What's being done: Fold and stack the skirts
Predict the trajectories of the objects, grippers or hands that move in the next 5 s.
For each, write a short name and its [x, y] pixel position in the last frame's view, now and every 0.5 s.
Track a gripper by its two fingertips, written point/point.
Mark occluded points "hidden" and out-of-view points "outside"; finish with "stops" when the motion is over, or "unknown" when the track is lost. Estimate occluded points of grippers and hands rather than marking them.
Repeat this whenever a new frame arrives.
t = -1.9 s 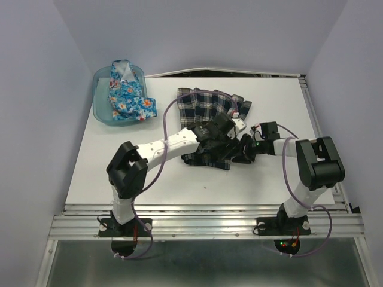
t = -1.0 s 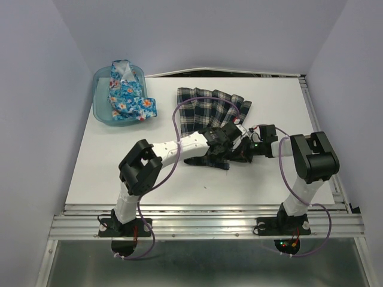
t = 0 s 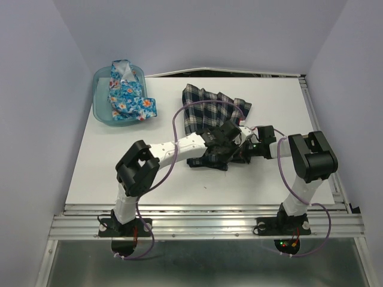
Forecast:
robot's left gripper: [230, 160]/[230, 160] [226, 167]/[226, 167] [225, 168]/[225, 168] [225, 168]/[225, 169] [225, 168]/[225, 169] [225, 168]/[225, 169] [225, 169]/[226, 169] [225, 169]/[225, 169] [224, 170]/[225, 171] [223, 170]/[225, 171] [208, 143]/[217, 151]
robot's right gripper: [225, 158]/[225, 159] [226, 159]/[226, 159] [248, 127]/[252, 130] [241, 107]/[247, 112] [237, 104]/[241, 109] [237, 100]/[237, 100] [248, 94]/[248, 94] [252, 114]/[252, 114] [243, 95]/[255, 101] [221, 133]/[226, 139] [219, 139]/[223, 143]

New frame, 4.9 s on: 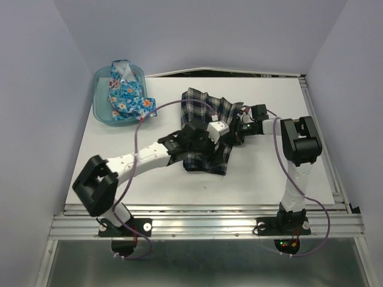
dark plaid skirt: [209, 129] [209, 130] [212, 128] [214, 127] [213, 131] [213, 134] [213, 135] stops
robot's left gripper: [215, 152]/[224, 161] [195, 166]/[200, 167] [200, 164]/[203, 164] [198, 151]/[203, 153] [206, 106]/[212, 106] [205, 109]/[211, 108] [185, 79]/[197, 89] [199, 168]/[200, 183] [208, 174]/[209, 187] [206, 168]/[207, 172] [209, 172]/[209, 172]
robot's right gripper: [219, 139]/[222, 144] [220, 139]/[224, 143] [220, 126]/[226, 130] [213, 152]/[217, 155] [215, 157]/[218, 159] [217, 163]/[221, 165] [216, 143]/[222, 144] [216, 151]/[222, 152] [215, 155]/[220, 156] [214, 156]/[218, 157] [211, 147]/[219, 149]

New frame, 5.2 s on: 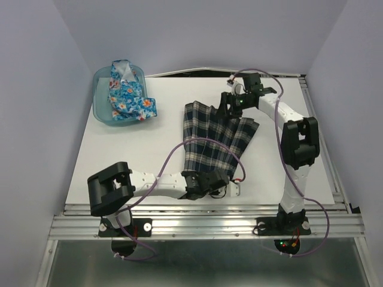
dark plaid skirt: [215, 141] [217, 149] [219, 160] [216, 166] [216, 167] [217, 166] [218, 164] [218, 163] [218, 163] [218, 163] [219, 159]
robot's left gripper: [208, 181]/[208, 181] [210, 188]/[210, 188] [220, 180]/[220, 180] [218, 158]/[218, 158] [215, 148]/[215, 148] [214, 146]/[214, 146] [214, 141]/[214, 141] [215, 149]/[215, 151] [219, 125]/[219, 132] [203, 122]/[206, 126] [204, 160]/[206, 161]
robot's right gripper: [214, 118]/[222, 118] [218, 120]/[226, 120] [211, 138]/[215, 138] [203, 153]/[206, 153] [202, 156]/[205, 156] [202, 155]/[204, 156] [201, 141]/[207, 141] [201, 125]/[211, 126] [240, 93]/[249, 98] [233, 121]/[236, 122] [224, 159]/[229, 163]

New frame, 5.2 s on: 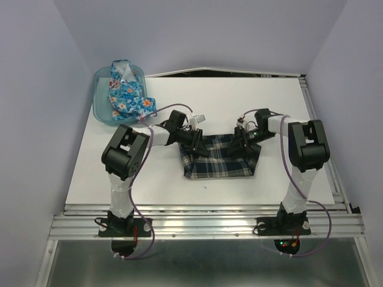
dark plaid skirt: [220, 156] [223, 142] [222, 142] [236, 128] [264, 100] [269, 97] stops
robot's left gripper: [206, 154]/[208, 154] [205, 116]/[214, 121] [172, 84]/[190, 94] [163, 94]/[181, 103] [158, 96]/[175, 104] [147, 95]/[164, 100] [116, 84]/[135, 85] [111, 95]/[128, 94] [122, 97]/[124, 97] [120, 86]/[126, 86] [120, 97]/[132, 96]
robot's right gripper: [227, 154]/[233, 158] [231, 129]/[243, 128] [214, 146]/[229, 139] [226, 132]/[242, 127] [262, 105]/[277, 102] [265, 102]/[281, 99] [273, 77]/[294, 75] [256, 119]/[271, 120] stops

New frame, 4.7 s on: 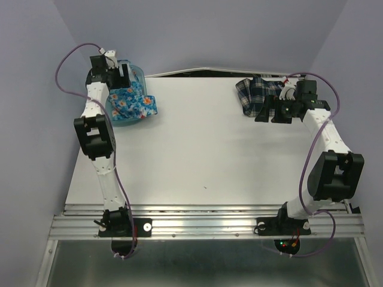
blue floral skirt: [129, 94] [127, 87] [124, 79] [156, 83] [191, 141] [194, 172] stops
robot's left gripper: [115, 85]/[130, 84] [124, 95]/[127, 95] [117, 58]/[117, 58] [153, 48]/[153, 48] [197, 136]/[198, 137] [190, 172]/[190, 178] [189, 146]/[193, 159] [188, 132]/[196, 142] [191, 139]/[198, 146] [192, 133]/[202, 142] [193, 136]/[202, 143]
robot's right gripper: [255, 119]/[270, 120] [255, 120]/[270, 122] [254, 120]/[268, 122] [253, 119]/[267, 120] [251, 128]/[265, 129] [246, 139]/[257, 142] [232, 150]/[241, 154] [220, 152]/[226, 155] [223, 154]/[223, 154] [221, 152]/[227, 155] [219, 156]/[224, 161]

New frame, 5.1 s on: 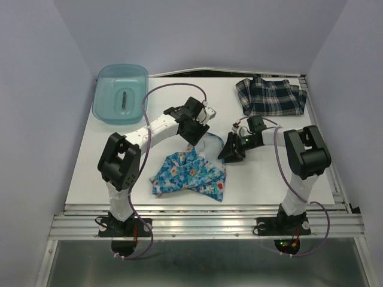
blue floral skirt: [194, 170] [192, 166] [195, 134] [207, 112] [202, 135] [202, 152] [202, 152] [202, 152] [202, 151] [205, 117] [203, 136]
robot's left gripper: [190, 138]/[197, 144] [186, 132]/[186, 132] [168, 79]/[168, 79] [165, 86]/[165, 86] [164, 122]/[164, 122] [175, 161]/[177, 175] [168, 98]/[178, 103] [170, 112]/[181, 114] [180, 123]/[180, 123] [178, 83]/[178, 83] [184, 160]/[185, 164]
robot's right gripper: [218, 158]/[223, 162] [222, 162]/[222, 162] [240, 103]/[240, 103] [253, 96]/[253, 96] [250, 124]/[250, 124] [246, 170]/[250, 156] [235, 123]/[244, 123] [222, 116]/[231, 117] [212, 126]/[214, 126] [220, 90]/[220, 90] [227, 166]/[230, 147]

